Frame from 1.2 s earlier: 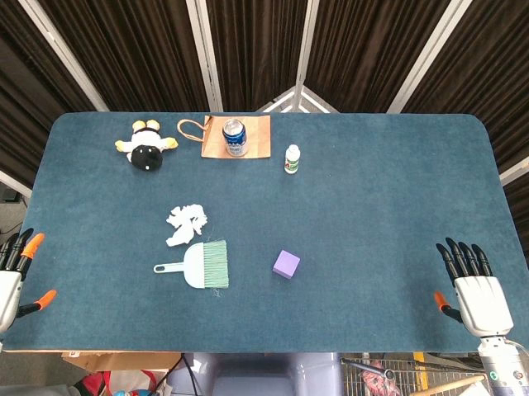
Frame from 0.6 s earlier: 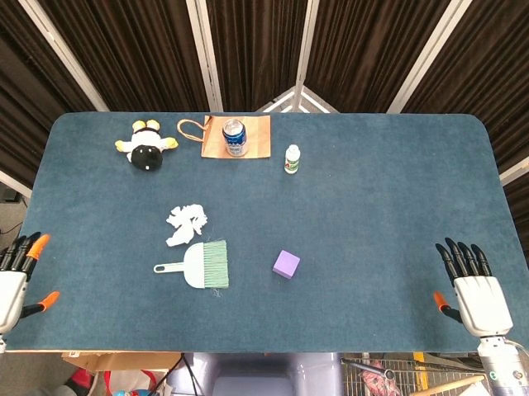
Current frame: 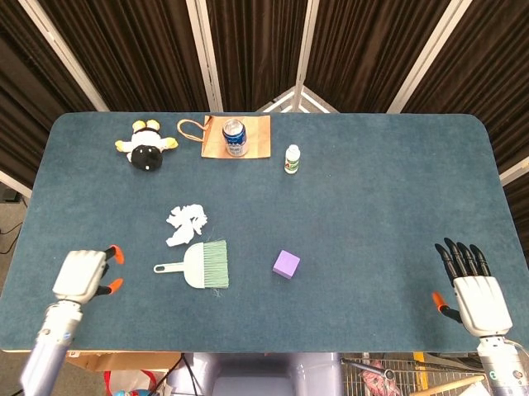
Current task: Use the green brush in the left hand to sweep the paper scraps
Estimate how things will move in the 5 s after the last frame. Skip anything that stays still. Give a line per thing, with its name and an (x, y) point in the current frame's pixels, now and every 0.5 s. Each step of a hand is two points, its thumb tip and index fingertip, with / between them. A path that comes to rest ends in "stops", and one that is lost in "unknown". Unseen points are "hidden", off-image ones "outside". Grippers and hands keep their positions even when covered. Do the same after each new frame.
green hand brush: (199, 265) (199, 265) (199, 265) (199, 265) (199, 265) (199, 265) (202, 262) (213, 244) (202, 225) (155, 214) (114, 196)
large white paper scrap: (180, 233) (180, 233) (180, 233) (180, 233) (180, 233) (180, 233) (180, 233) (180, 233) (178, 233) (162, 231) (136, 222)
crumpled white paper scrap: (182, 216) (182, 216) (182, 216) (182, 216) (182, 216) (182, 216) (182, 216) (182, 216) (182, 216) hidden (164, 205)
small white paper scrap: (198, 217) (198, 217) (198, 217) (198, 217) (198, 217) (198, 217) (198, 217) (198, 217) (197, 215) (192, 204) (179, 184)
left robot hand: (121, 280)/(121, 262) (164, 279)/(164, 262) (172, 271)/(172, 257) (174, 273)/(174, 259) (176, 274)/(176, 258) (173, 272)/(174, 259) (175, 265)/(176, 255) (184, 245)/(185, 232) (175, 225)/(178, 213) (128, 217)/(128, 204) (83, 204)/(82, 191)

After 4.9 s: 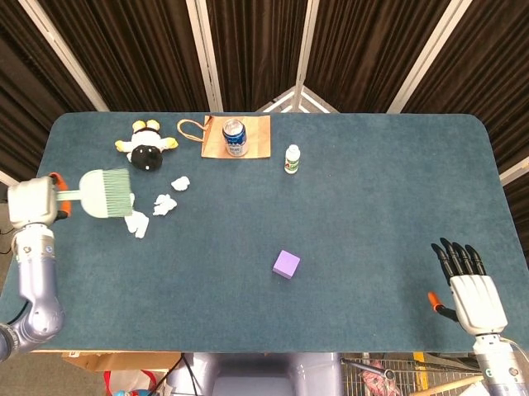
green hand brush: (98, 194) (163, 205) (151, 209) (81, 197) (114, 188) (168, 183) (176, 182) (150, 192) (90, 205) (117, 209) (159, 263)
large white paper scrap: (136, 222) (136, 222) (134, 222) (118, 218) (108, 212) (108, 212) (108, 212) (108, 212) hidden (93, 204) (93, 204)
crumpled white paper scrap: (164, 205) hidden hidden (140, 196) (140, 196) (140, 196) (140, 196) (140, 196) hidden hidden (112, 210)
small white paper scrap: (179, 184) (179, 184) (179, 184) (179, 184) hidden hidden hidden hidden (122, 198) hidden (122, 198)
left robot hand: (66, 202)/(64, 189) (134, 210)/(135, 198) (124, 215)/(123, 202) (51, 207)/(48, 195) (83, 198)/(82, 186) (141, 190)/(140, 178) (150, 188)/(149, 178) (124, 199)/(122, 188) (57, 215)/(55, 203) (81, 215)/(81, 199) (112, 276)/(116, 226)

